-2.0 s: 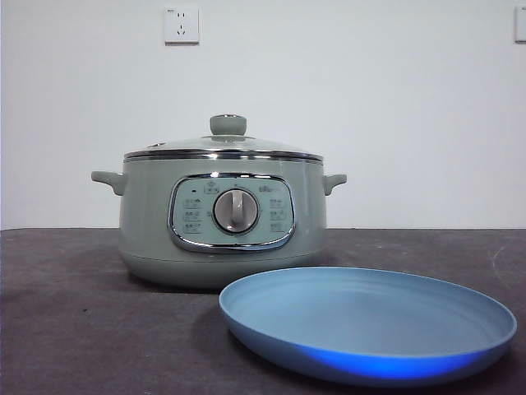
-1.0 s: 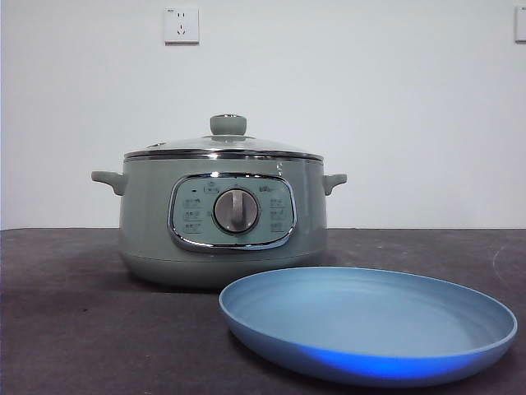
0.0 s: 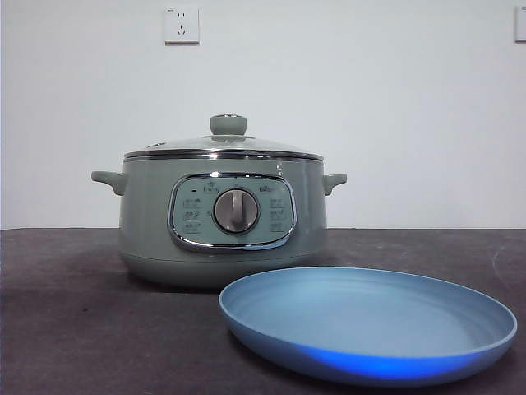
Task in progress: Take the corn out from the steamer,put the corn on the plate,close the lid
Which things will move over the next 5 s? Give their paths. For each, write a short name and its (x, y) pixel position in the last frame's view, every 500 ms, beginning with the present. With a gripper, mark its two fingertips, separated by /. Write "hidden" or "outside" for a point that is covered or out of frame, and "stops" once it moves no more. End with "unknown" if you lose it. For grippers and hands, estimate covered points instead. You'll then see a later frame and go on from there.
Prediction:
glass steamer lid with green knob: (224, 146) (224, 146) (224, 146) (224, 146) (224, 146) (224, 146) (224, 145) (223, 133) (222, 82) (183, 11) hidden
left gripper: outside outside (139, 9)/(182, 0) (184, 54)/(228, 22) (209, 128)/(256, 114) (214, 135)/(263, 132) (226, 134)/(253, 132) (226, 120)/(252, 118) (224, 60)/(251, 58) outside outside

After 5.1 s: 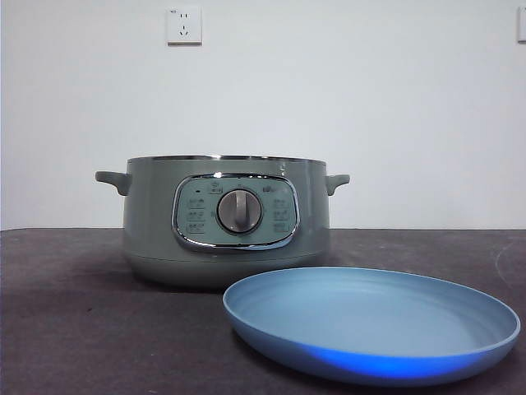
glass steamer lid with green knob: hidden hidden hidden hidden (9, 0) (16, 0) hidden hidden hidden (53, 0) (65, 0)
yellow corn cob: hidden hidden hidden hidden hidden hidden hidden (312, 0) (391, 150) (390, 278) (379, 305)
right gripper: outside (401, 0)/(457, 9) (314, 17)/(374, 44) (216, 66)/(279, 111) (186, 140)/(251, 160) (187, 204)/(250, 215) outside outside (346, 173)/(386, 160) (338, 271)/(379, 263) (325, 267)/(379, 269)

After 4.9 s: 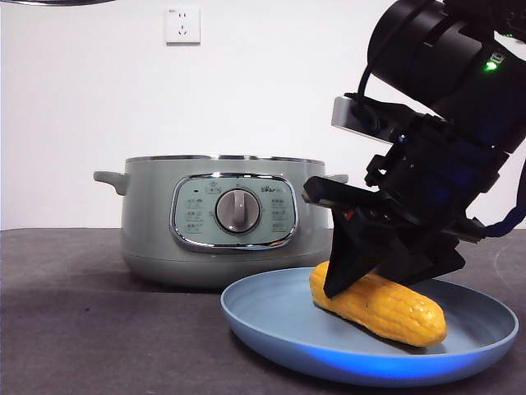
glass steamer lid with green knob: (51, 0) (100, 1) (154, 36) (197, 95) (218, 123) (220, 134) (223, 143) stops
left gripper: outside outside (168, 15)/(204, 10) (197, 72)/(229, 67) (218, 103)/(247, 99) (223, 122)/(251, 119) (225, 133)/(253, 130) (224, 135)/(251, 133) (224, 135)/(251, 133) (213, 135)/(254, 133) (176, 97)/(229, 82)
right gripper: (329, 295)/(372, 289) (320, 199)/(398, 219) (462, 120)/(504, 146) (494, 86)/(524, 115) (495, 81)/(524, 111) stops

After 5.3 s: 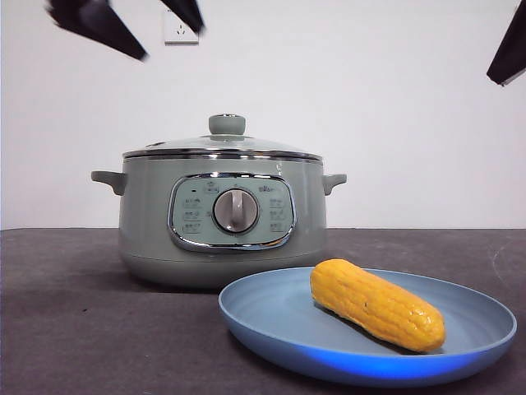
right gripper: (495, 81)/(524, 111) (495, 81)/(524, 111) (510, 90)/(524, 119) outside outside outside outside outside outside outside outside

